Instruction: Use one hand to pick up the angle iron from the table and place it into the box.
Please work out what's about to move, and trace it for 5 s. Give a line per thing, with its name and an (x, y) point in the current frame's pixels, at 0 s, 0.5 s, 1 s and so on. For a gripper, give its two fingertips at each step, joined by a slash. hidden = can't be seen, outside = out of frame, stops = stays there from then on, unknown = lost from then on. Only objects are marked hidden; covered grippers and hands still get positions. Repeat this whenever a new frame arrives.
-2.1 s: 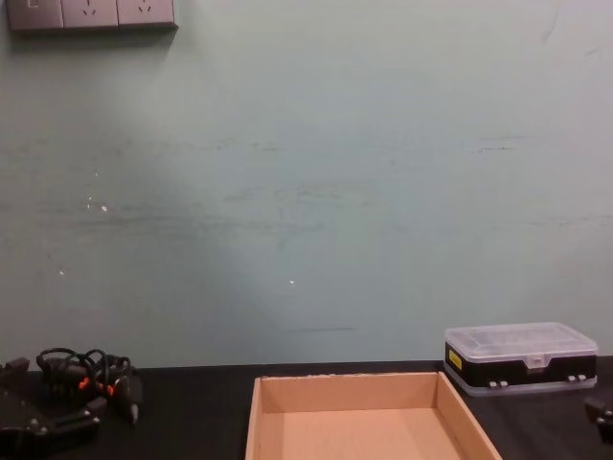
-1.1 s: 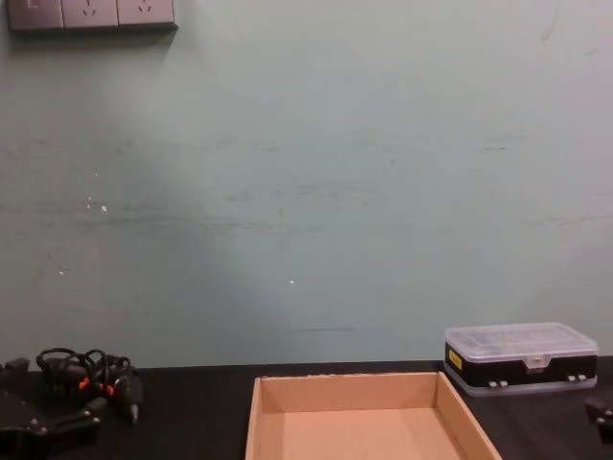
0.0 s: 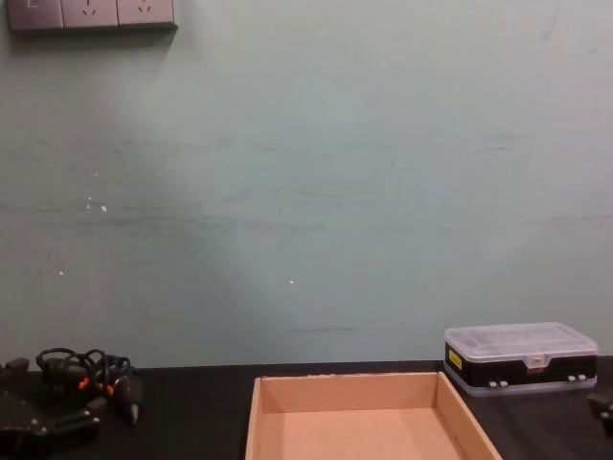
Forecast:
robot's right gripper: (597, 405)/outside (607, 385)/outside outside outside outside outside outside outside outside outside outside

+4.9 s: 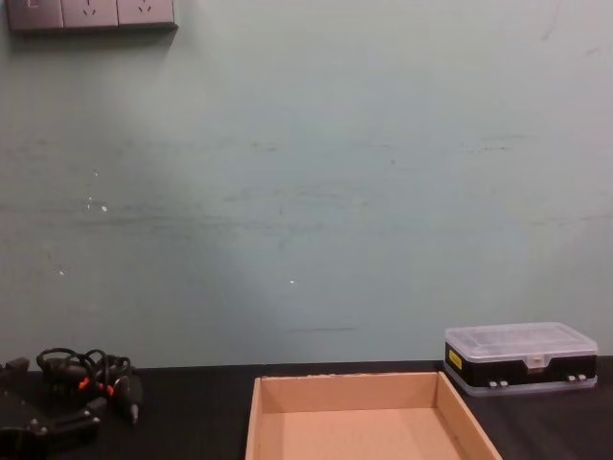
silver angle bracket: hidden (538, 458) (462, 410) (430, 408) (421, 418) (412, 444) (410, 449) stops
robot's right gripper: outside outside/(509, 458) (423, 405)/(446, 382) (388, 398)/(413, 379) (384, 414)/(410, 396) (378, 426)/(407, 405) (376, 414)/(430, 378) (406, 387)/(465, 355) (453, 377)/(515, 340) outside/(535, 417) outside

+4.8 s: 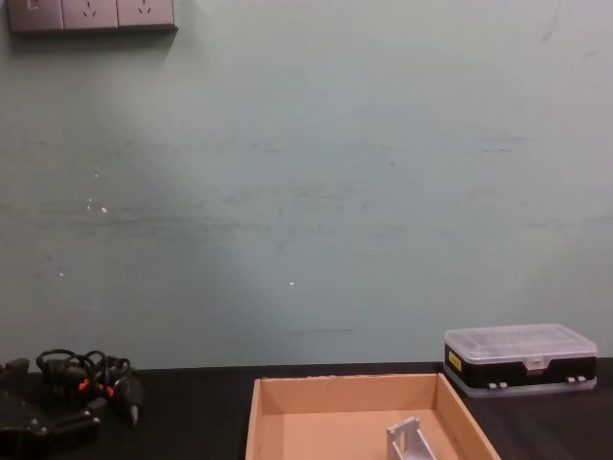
silver angle bracket: hidden hidden hidden hidden hidden hidden (444, 458) (414, 425) (355, 405) (324, 414) (319, 431)
robot's right gripper: outside outside outside outside outside outside outside (377, 424)/(409, 400) (312, 395)/(343, 374) (288, 414)/(317, 394) (283, 431)/(311, 411)

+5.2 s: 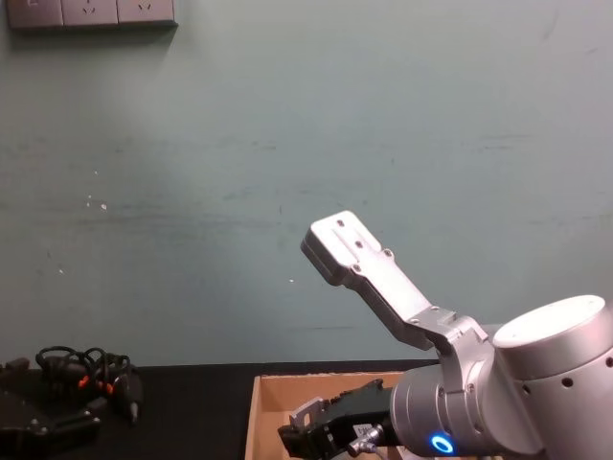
silver angle bracket: (319, 438) (319, 451) stops
robot's right gripper: (286, 436)/(314, 416) (287, 438)/(332, 405) (300, 401)/(365, 362) (349, 387)/(413, 344) outside/(432, 412) outside outside outside outside outside outside

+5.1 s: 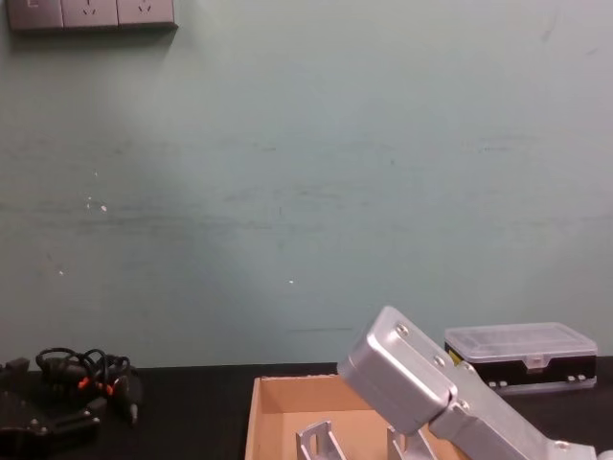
silver angle bracket: hidden hidden hidden (379, 433) (405, 373) (382, 361) (367, 372) (359, 386) (355, 401) (357, 415) (357, 422)
robot's right gripper: outside outside outside (346, 429)/(374, 401) (382, 364)/(409, 345) (351, 360)/(378, 343) (330, 371)/(357, 355) (325, 386)/(351, 369) (326, 401)/(352, 384) (321, 408)/(358, 383) (327, 380)/(383, 344)

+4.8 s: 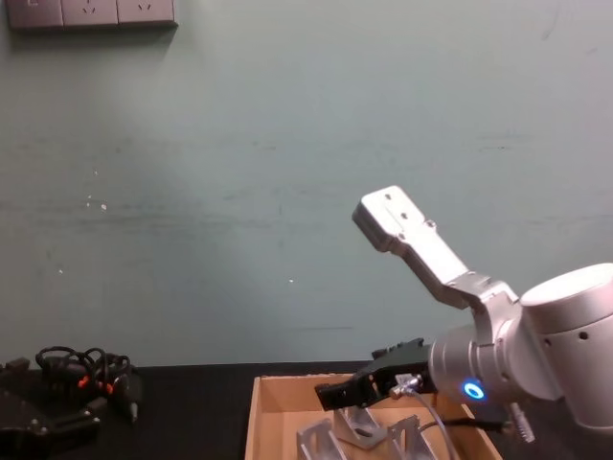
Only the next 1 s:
robot's right gripper: (322, 395)/(374, 361) (346, 354)/(403, 316) (424, 312)/(487, 273)

